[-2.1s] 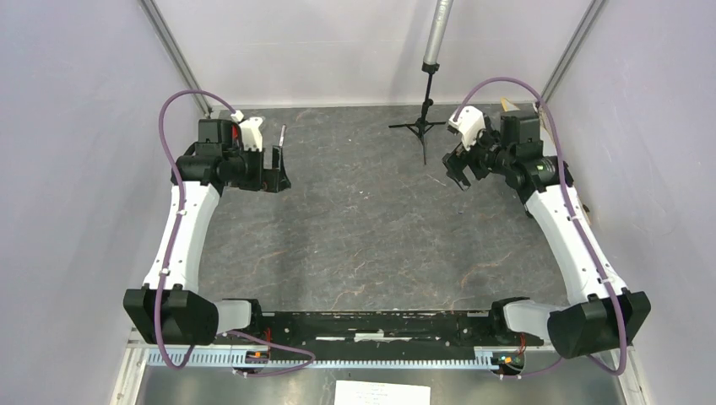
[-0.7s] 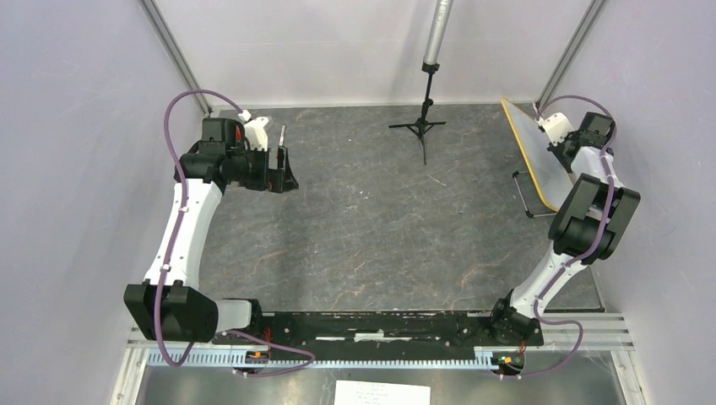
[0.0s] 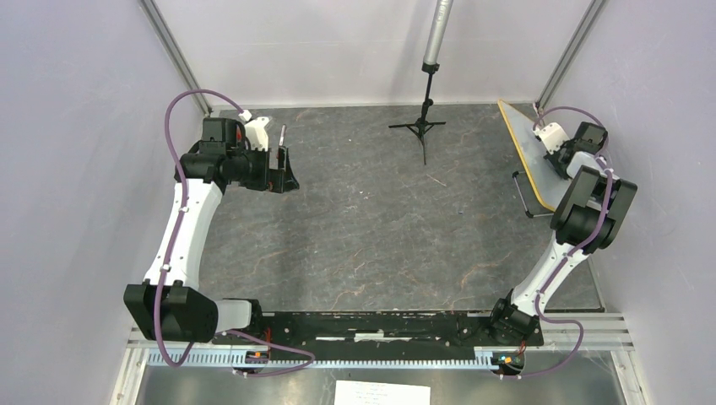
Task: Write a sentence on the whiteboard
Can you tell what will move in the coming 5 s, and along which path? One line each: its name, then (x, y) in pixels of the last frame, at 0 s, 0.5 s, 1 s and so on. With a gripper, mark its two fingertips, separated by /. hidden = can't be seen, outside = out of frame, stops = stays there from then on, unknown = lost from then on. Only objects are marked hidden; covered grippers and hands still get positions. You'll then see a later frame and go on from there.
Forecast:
yellow-framed whiteboard: (537, 158) (530, 161) (523, 164) (510, 169) (484, 179) (456, 182) (453, 183) (453, 183) (452, 184) (439, 195) (400, 227)
robot's right gripper: (568, 170)/(569, 169) (567, 170)/(567, 170) (559, 174)/(559, 173) (537, 185)/(537, 185) (512, 194)/(512, 194) (486, 205)/(486, 204) (498, 205)/(505, 193) (492, 203)/(494, 189) (486, 196)/(487, 187) (477, 199)/(477, 195) (435, 224)/(435, 220)

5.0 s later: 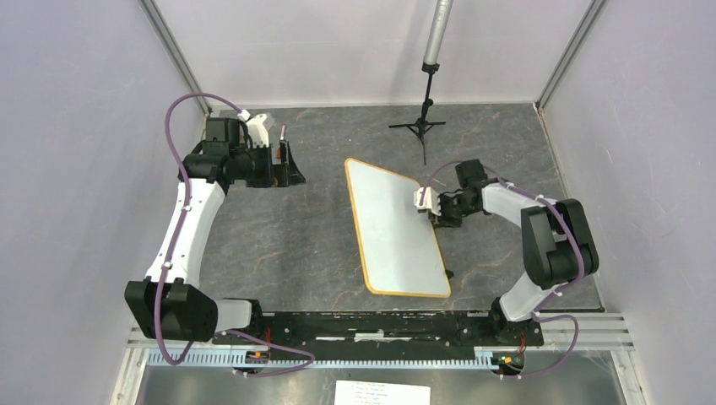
yellow-framed whiteboard: (396, 230) (377, 226) (369, 219) (365, 220) (361, 221) (357, 227) (354, 229) (353, 232) stops
robot's left gripper: (278, 180)/(304, 180) (291, 185)/(313, 184) (315, 191)/(333, 190) (333, 198)/(338, 198) (332, 202)/(333, 202) (329, 208)/(330, 208) (315, 208)/(335, 210) (262, 162)/(280, 155) (300, 199)/(307, 195) (318, 234)/(327, 230) (325, 244)/(334, 240)
robot's right gripper: (432, 225)/(432, 221) (420, 230)/(421, 226) (417, 232)/(418, 229) (415, 232)/(417, 229) (412, 237)/(413, 234) (412, 237)/(413, 234) (408, 249)/(412, 239) (408, 257)/(410, 248) (412, 277)/(411, 266) (416, 267)/(418, 253) (411, 270)/(414, 258)

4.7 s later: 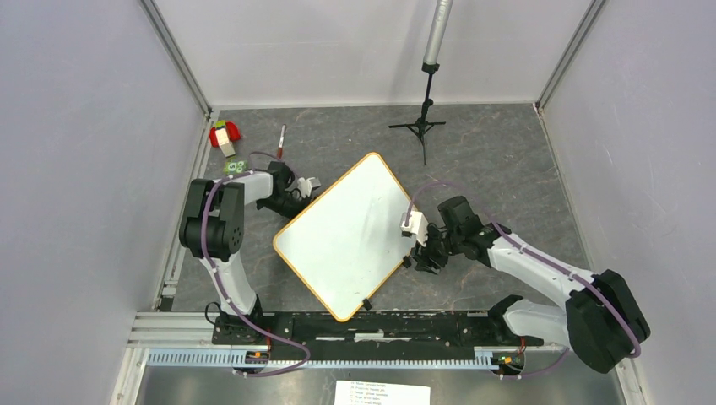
yellow-framed whiteboard: (354, 236) (354, 236) (354, 235) (355, 237) (364, 233) (370, 228) stops
robot's left gripper: (321, 242)/(330, 238) (326, 242)/(336, 237) (325, 240)/(336, 235) (324, 240)/(335, 233) (323, 239)/(335, 233) (321, 237)/(333, 230) (301, 224)/(317, 215) (254, 160)/(280, 157) (254, 142)/(276, 141) (273, 137)/(286, 137) (282, 143)/(289, 143)
robot's right gripper: (414, 268)/(418, 252) (406, 270)/(410, 260) (404, 266)/(407, 260) (405, 263)/(405, 263) (417, 264)/(417, 263) (420, 263)/(421, 262) (411, 274)/(430, 255) (416, 229)/(436, 205) (424, 183)/(445, 158) (419, 187)/(440, 167) (420, 184)/(441, 163)

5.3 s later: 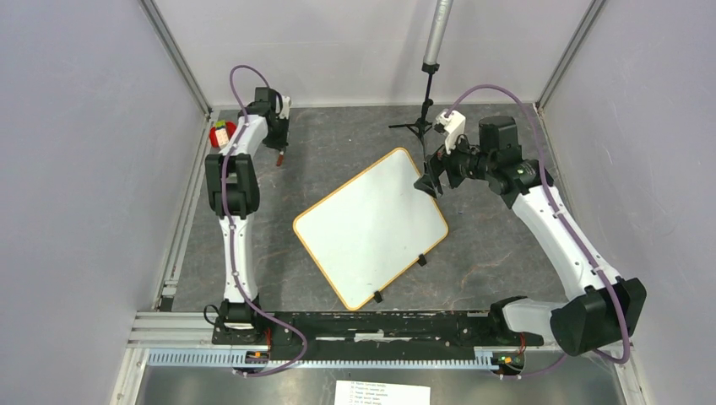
white marker pen: (283, 148) (277, 118) (319, 152) (351, 191) (362, 205) (368, 205) (372, 204) stops
red marker cap: (280, 161) (267, 136) (298, 167) (324, 200) (336, 210) (342, 209) (346, 208) hidden hidden hidden hidden
robot's left gripper: (283, 149)/(283, 149) (262, 108)/(262, 108) (321, 158)/(321, 158) (348, 193)/(348, 193) (360, 206)/(360, 206) (364, 204)/(364, 204) (368, 206)/(368, 206) (369, 202)/(369, 208) (350, 194)/(355, 218) (357, 211)/(357, 215) (360, 213)/(360, 217)
robot's right gripper: (416, 183)/(435, 162) (410, 161)/(427, 138) (398, 173)/(407, 153) (381, 195)/(386, 178) (375, 202)/(376, 194) (373, 205)/(374, 202) (372, 204)/(373, 201) (373, 202)/(373, 202) (377, 203)/(377, 203) (377, 200)/(377, 199) (376, 208)/(376, 206)

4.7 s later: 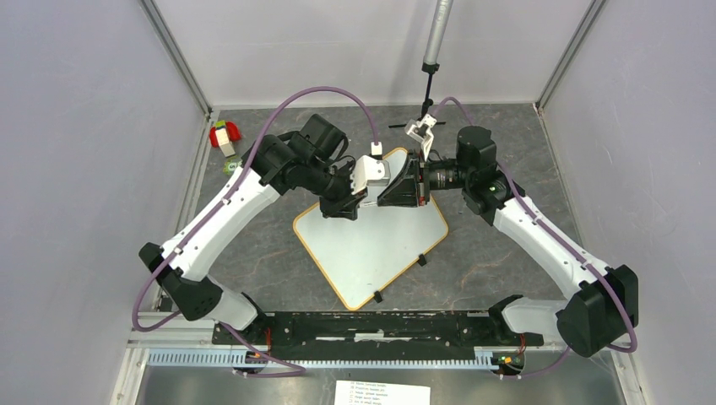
white marker pen: (375, 202) (379, 204) (380, 204) (389, 191) (402, 173) (408, 176) (411, 179) (414, 181) (422, 178) (445, 163) (463, 152)
robot's left gripper: (357, 213)/(357, 217) (361, 213)/(361, 217) (362, 215)/(362, 219) (362, 216)/(362, 220) (347, 210)/(348, 214) (274, 179)/(277, 181) (269, 215)/(272, 216) (269, 218)/(275, 221) (267, 218)/(274, 221) (257, 129)/(274, 139) (376, 231)/(372, 252)
robot's right gripper: (377, 202)/(377, 200) (376, 211)/(376, 207) (375, 210)/(375, 205) (375, 207)/(375, 206) (396, 178)/(396, 178) (407, 175)/(408, 174) (411, 180)/(411, 179) (413, 181)/(413, 179) (413, 180)/(414, 179) (429, 166)/(430, 165) (459, 148)/(460, 148)

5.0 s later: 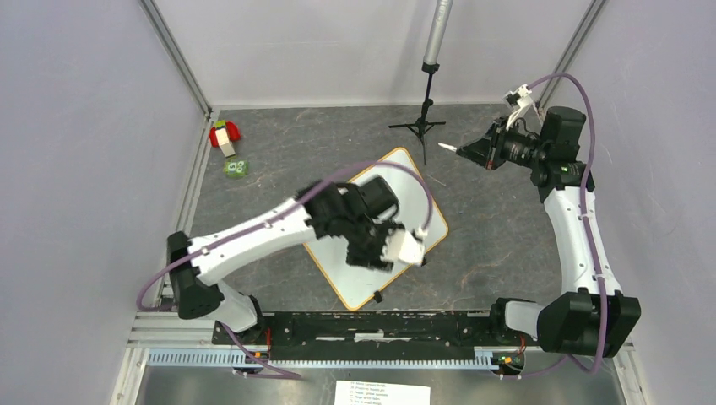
yellow-framed whiteboard: (370, 228) (370, 228) (370, 228) (370, 228) (372, 232) (373, 233) (373, 233) (373, 233) (373, 233) (373, 233) (382, 236)
white marker pen: (463, 152) (460, 155) (459, 156) (459, 156) (459, 157) (463, 146) (458, 140) (419, 162) (399, 187) (395, 199) (390, 213)
robot's left gripper: (379, 247)/(373, 266) (391, 295)/(383, 305) (383, 298)/(374, 306) (380, 300)/(377, 302) (372, 304)/(368, 306) (393, 289)/(370, 311) (377, 205)/(382, 237) (285, 163)/(309, 172) (323, 194)/(335, 198) (343, 199)/(346, 200) (355, 202)/(355, 202)
robot's right gripper: (459, 149)/(460, 149) (457, 153)/(458, 152) (456, 153)/(457, 153) (456, 153)/(457, 153) (456, 155)/(457, 155) (460, 144)/(461, 143) (460, 136)/(461, 135) (411, 158)/(411, 157) (396, 189)/(396, 187) (394, 197)/(394, 195) (388, 213)/(388, 212)

